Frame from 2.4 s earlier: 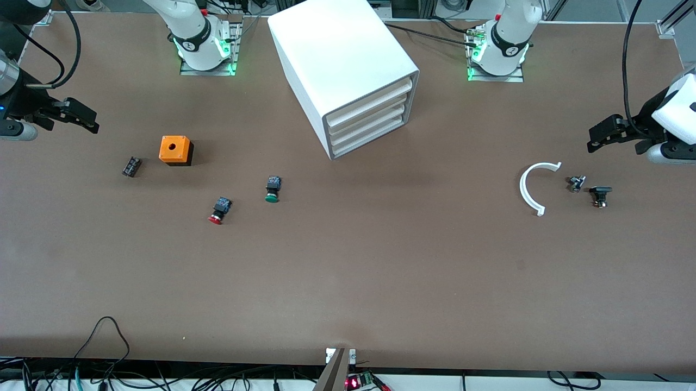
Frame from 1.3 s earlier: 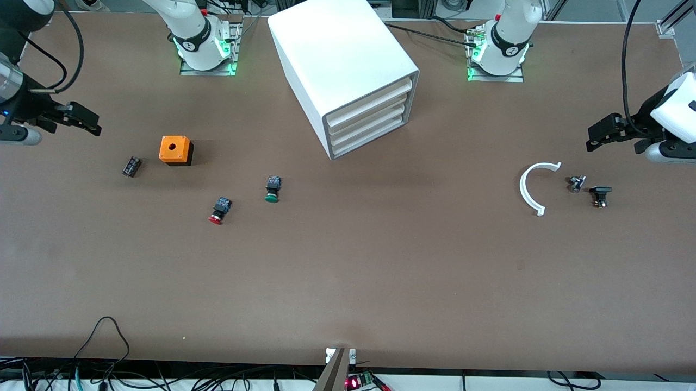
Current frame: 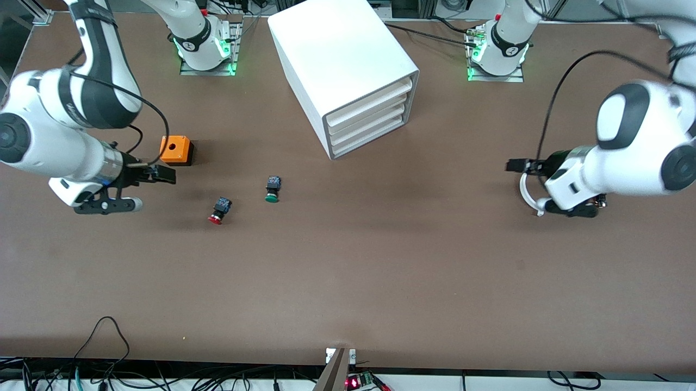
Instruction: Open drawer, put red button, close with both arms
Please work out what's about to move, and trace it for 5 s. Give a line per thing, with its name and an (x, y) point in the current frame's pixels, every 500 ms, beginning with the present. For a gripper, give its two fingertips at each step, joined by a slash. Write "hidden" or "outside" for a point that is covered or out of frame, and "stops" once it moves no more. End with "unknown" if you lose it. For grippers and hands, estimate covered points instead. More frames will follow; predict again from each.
red push button: (220, 211) (220, 211) (220, 211) (220, 211) (220, 211) (220, 211) (220, 211) (219, 212) (217, 222) (235, 219) (295, 189)
white drawer: (353, 90) (353, 90) (353, 90) (353, 90) (353, 90) (353, 90) (371, 114) (385, 137) stops
robot's left gripper: (506, 167)/(536, 171) (440, 150)/(459, 153) (407, 127)/(420, 134) (392, 113)/(401, 123) (382, 106)/(390, 118) (381, 102)/(386, 109) (403, 133)/(405, 135) (420, 159)/(426, 165) (480, 189)/(497, 205) (546, 176)/(574, 195) (594, 146)/(636, 159)
robot's right gripper: (139, 182)/(173, 181) (162, 193)/(194, 193) (184, 199)/(213, 204) (198, 203)/(226, 210) (203, 201)/(230, 208) (205, 199)/(231, 205) (212, 201)/(228, 205) (217, 208)/(229, 209) (207, 216)/(220, 216) (228, 220)/(243, 215) (288, 198)/(300, 186)

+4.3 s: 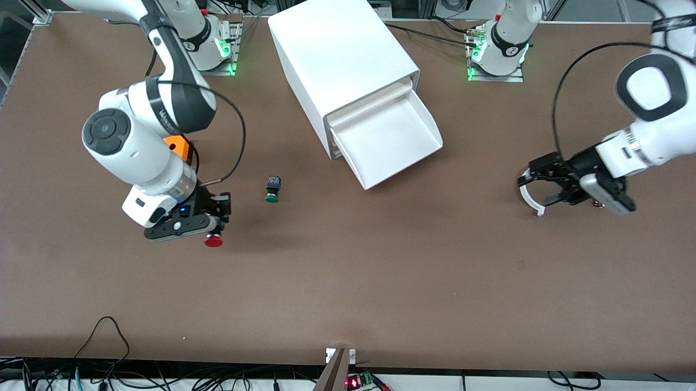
red push button: (215, 229) (276, 199) (336, 168) (377, 148) (383, 146) stops
robot's left gripper: (518, 185)/(542, 203) (587, 151)/(624, 166) (602, 144)/(647, 154) (603, 144)/(648, 151) (605, 144)/(650, 151) (606, 143)/(652, 150) (604, 142)/(650, 150) (601, 142)/(647, 150) (551, 168)/(591, 170) (442, 200)/(474, 194) (411, 199)/(439, 193)
robot's right gripper: (209, 223)/(224, 220) (271, 205)/(285, 194) (327, 182)/(333, 168) (370, 157)/(369, 144) (373, 162)/(369, 149) (377, 157)/(373, 145) (379, 153)/(374, 142) (391, 159)/(382, 132) (355, 183)/(363, 153) (263, 204)/(299, 187) (190, 194)/(232, 196)

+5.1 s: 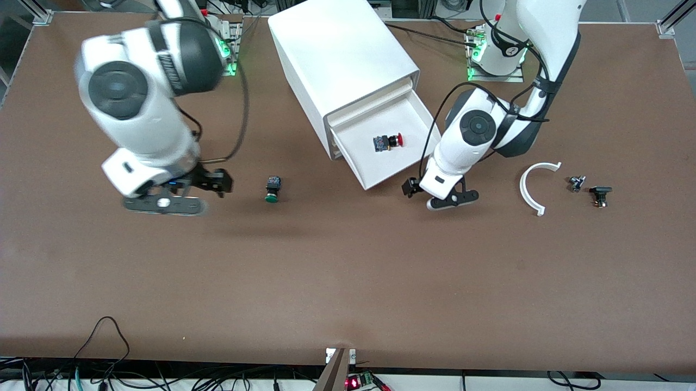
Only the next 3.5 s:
red push button: (387, 142) (373, 121) hidden hidden hidden hidden hidden hidden
white drawer: (385, 137) (367, 110) (359, 99) (353, 90) stops
robot's left gripper: (409, 195)/(437, 189) (388, 153)/(417, 152) (372, 126)/(400, 129) (385, 142)/(414, 142) (484, 183)/(518, 185) (551, 155)/(593, 159) (579, 140)/(624, 142) (582, 142)/(626, 146)
robot's right gripper: (178, 191)/(220, 194) (98, 178)/(139, 190) (68, 160)/(105, 171) (65, 157)/(103, 166) (58, 144)/(97, 149) (67, 129)/(105, 132) (60, 131)/(99, 135) (60, 132)/(99, 134)

